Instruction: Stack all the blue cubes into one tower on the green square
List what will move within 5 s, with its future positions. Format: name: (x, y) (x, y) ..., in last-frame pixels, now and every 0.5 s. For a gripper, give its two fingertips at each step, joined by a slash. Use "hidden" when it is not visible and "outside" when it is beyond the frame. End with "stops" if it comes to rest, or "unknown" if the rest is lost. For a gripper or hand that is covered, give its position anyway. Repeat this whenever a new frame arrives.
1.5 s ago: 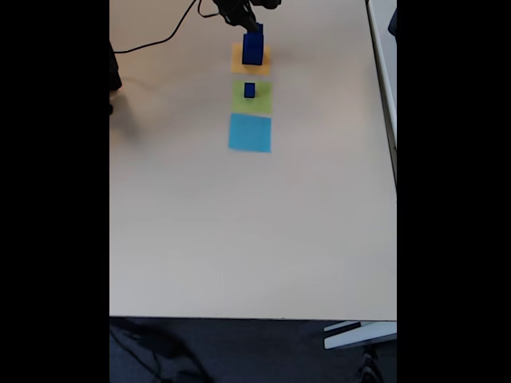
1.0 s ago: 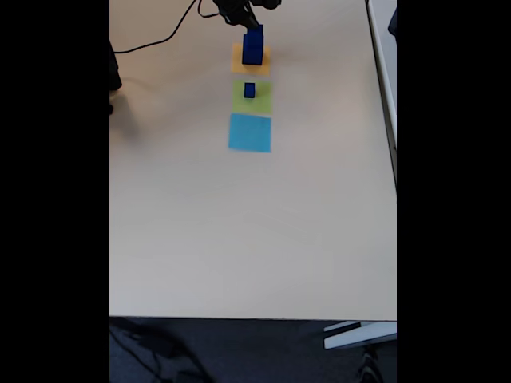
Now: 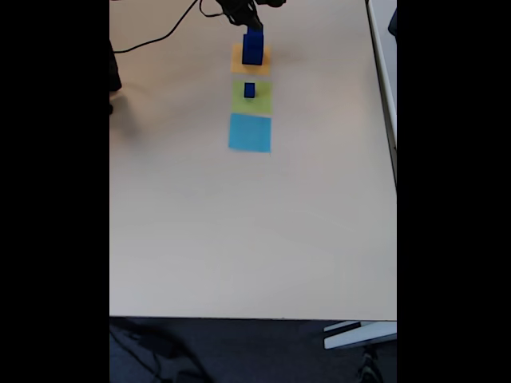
tiny blue cube: (259, 26) (256, 50) (253, 74) (250, 82) stops
gripper: (261, 26)/(262, 28) (262, 51)/(262, 53) (256, 73)/(256, 75) (252, 79)/(252, 80) (253, 81)/(253, 83) (252, 82)/(253, 84) (252, 82)/(252, 84) (252, 83)/(253, 85) (253, 83)/(253, 87) (253, 79)/(254, 86) (256, 74)/(259, 85)

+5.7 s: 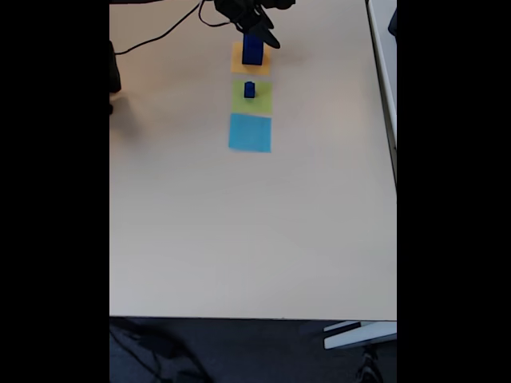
medium blue cube: (255, 35) (255, 35) (255, 35) (255, 35) (255, 35) (255, 36) (257, 35) (264, 34) (272, 43) (270, 77) (262, 102)
gripper: (276, 31)/(281, 47) (271, 15)/(276, 38) (261, 23)/(264, 48) (259, 26)/(261, 51) (257, 29)/(259, 52) (255, 33)/(256, 47) (255, 33)/(257, 44) (262, 30)/(265, 40) (269, 41)/(272, 50) (270, 70)/(273, 79) (260, 101)/(261, 111)

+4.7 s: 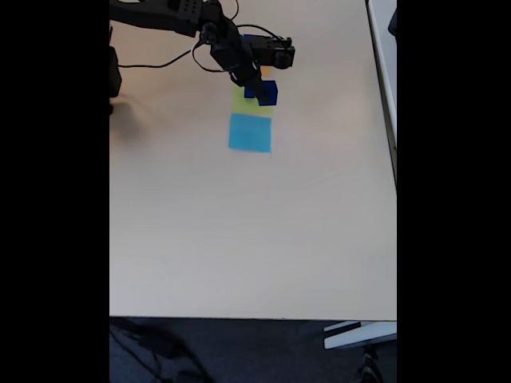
medium blue cube: (267, 93) (259, 109) (253, 117) (253, 119) (253, 121) (253, 122) (252, 121) (252, 122) stops
gripper: (265, 89)/(268, 98) (257, 104)/(258, 114) (252, 113)/(253, 123) (253, 116)/(252, 126) (254, 117)/(252, 127) (254, 116)/(252, 126) (252, 117)/(251, 127) (253, 117)/(251, 127) (253, 117)/(251, 129) (254, 116)/(251, 135) (258, 108)/(257, 131)

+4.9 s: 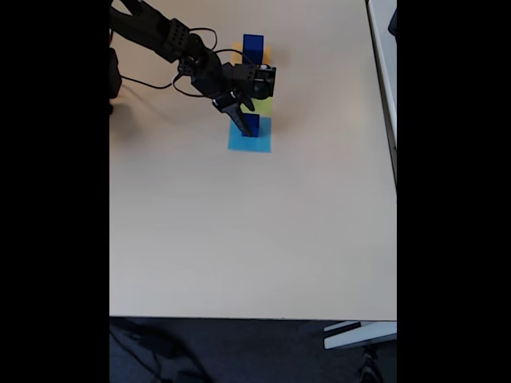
gripper: (255, 112)/(254, 135) (269, 87)/(271, 110) (269, 63)/(272, 87) (263, 58)/(264, 81) (256, 66)/(258, 87) (255, 72)/(257, 92) (253, 75)/(255, 94) (251, 81)/(252, 100) (252, 81)/(253, 99) (252, 82)/(254, 96) (253, 82)/(253, 94)

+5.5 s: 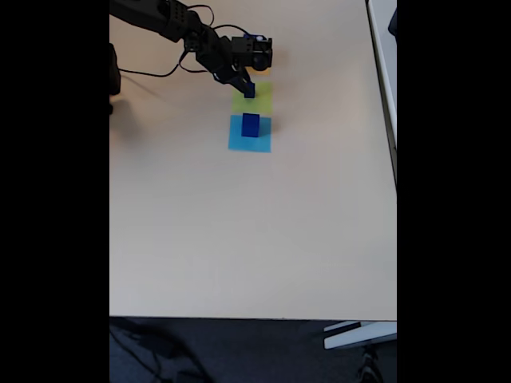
tiny blue cube: (250, 85) (250, 85) (250, 85) (259, 78) (258, 52) (255, 44) stops
gripper: (252, 83)/(253, 92) (252, 83)/(252, 87) (252, 84)/(252, 86) (261, 77)/(261, 78) (262, 52)/(262, 54) (261, 45)/(261, 47) (258, 40)/(258, 42) (256, 39)/(257, 41) (256, 40)/(256, 42) (256, 40)/(257, 49) (271, 20)/(274, 34)

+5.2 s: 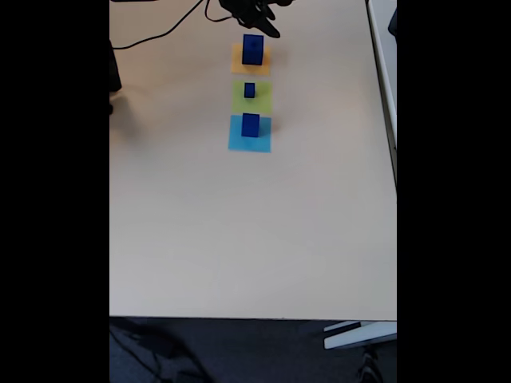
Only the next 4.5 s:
gripper: (277, 22)/(281, 35) (267, 50)/(270, 68) (261, 63)/(264, 80) (257, 70)/(259, 88) (254, 77)/(256, 94) (252, 80)/(253, 93) (252, 80)/(253, 92) (250, 85)/(251, 96) (249, 85)/(250, 91) (254, 88)/(255, 93)

